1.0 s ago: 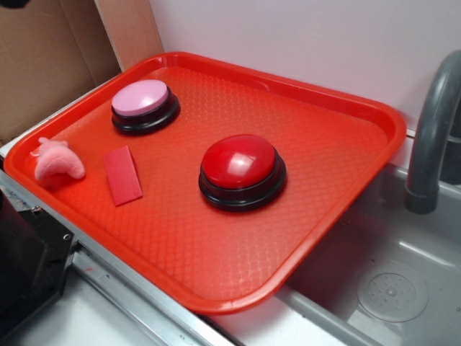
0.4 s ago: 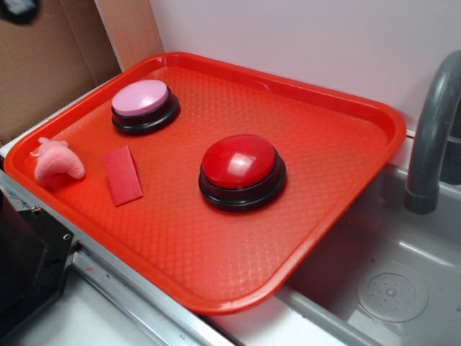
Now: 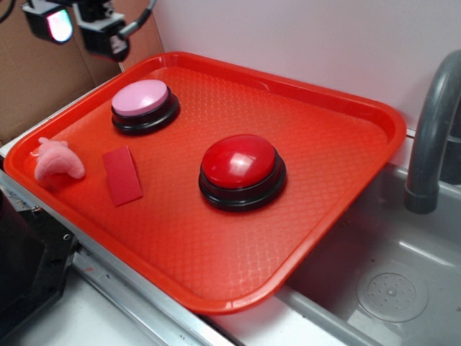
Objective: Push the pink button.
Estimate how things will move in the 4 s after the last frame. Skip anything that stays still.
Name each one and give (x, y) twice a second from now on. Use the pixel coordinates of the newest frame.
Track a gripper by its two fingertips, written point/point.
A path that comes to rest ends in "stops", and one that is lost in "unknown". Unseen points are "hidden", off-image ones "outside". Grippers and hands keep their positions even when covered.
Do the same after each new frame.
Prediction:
robot's right gripper: (64, 47)/(109, 60) (100, 63)/(145, 71) (104, 80)/(144, 87) (120, 86)/(161, 93) (78, 63)/(122, 72) (55, 24)/(101, 31) (44, 14)/(92, 22) (38, 14)/(85, 21) (29, 10)/(78, 15)

